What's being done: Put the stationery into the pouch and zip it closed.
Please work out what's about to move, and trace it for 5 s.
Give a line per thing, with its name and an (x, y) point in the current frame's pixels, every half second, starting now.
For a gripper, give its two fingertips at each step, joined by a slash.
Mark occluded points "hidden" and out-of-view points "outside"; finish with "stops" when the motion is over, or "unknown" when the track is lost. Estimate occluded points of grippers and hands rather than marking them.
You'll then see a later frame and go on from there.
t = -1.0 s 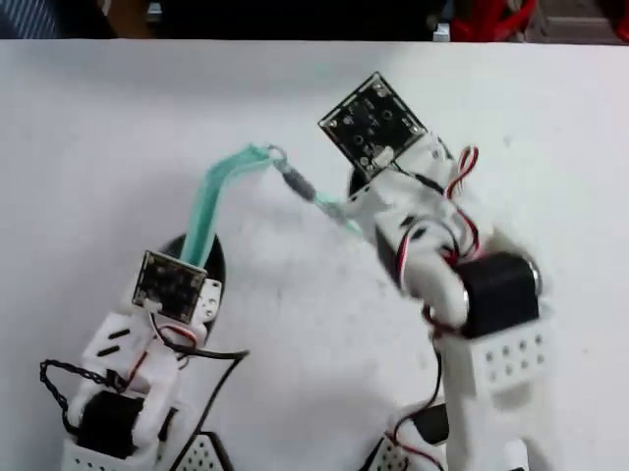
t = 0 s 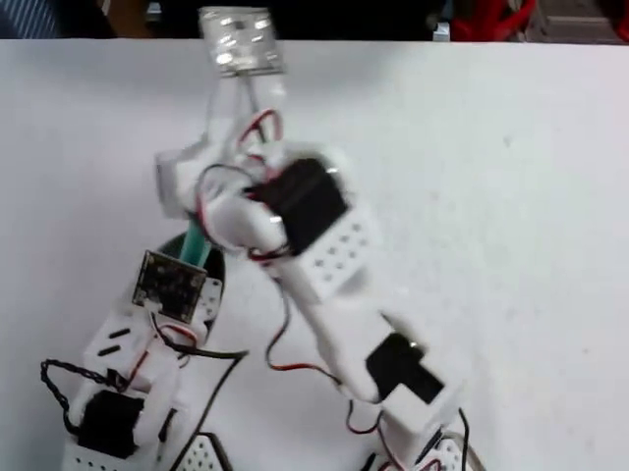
clear pouch with teal trim: (210, 207) (214, 200) (230, 174) (259, 160) (291, 184) (324, 209) (343, 224) stops
left gripper: (196, 232)/(211, 233) (196, 227)/(212, 228) (176, 222)/(206, 222) (145, 223)/(194, 219) (145, 220)/(194, 217) (144, 217)/(193, 214) (144, 221)/(186, 218) (145, 232)/(169, 232) (145, 244)/(151, 246) (129, 253)/(135, 254) (155, 231)/(161, 233)
right gripper: (216, 193)/(258, 189) (222, 171)/(252, 167) (232, 137)/(247, 134) (262, 121)/(275, 115) (333, 145)/(348, 134) (405, 169)/(421, 153) (439, 193)/(455, 176) (416, 217)/(429, 207) (393, 241)/(403, 238) (432, 297)/(441, 294) (415, 269)/(424, 267)

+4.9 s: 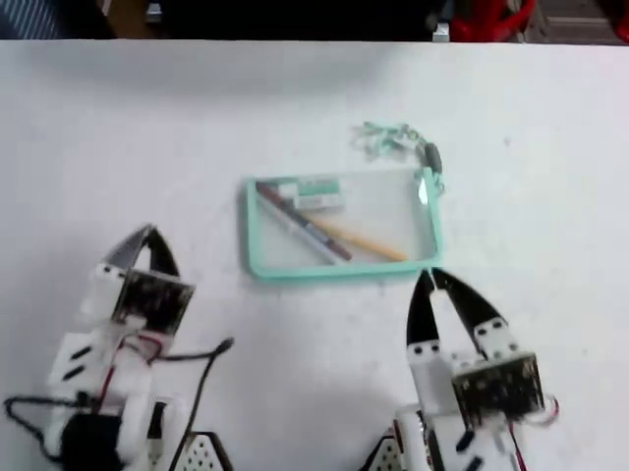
left gripper: (149, 225)/(155, 227) (180, 254)/(186, 256) (184, 295)/(190, 297) stops
right gripper: (425, 270)/(433, 268) (377, 265)/(384, 263) (399, 310)/(406, 308) (412, 314)/(419, 312) (417, 315)/(424, 314) stops

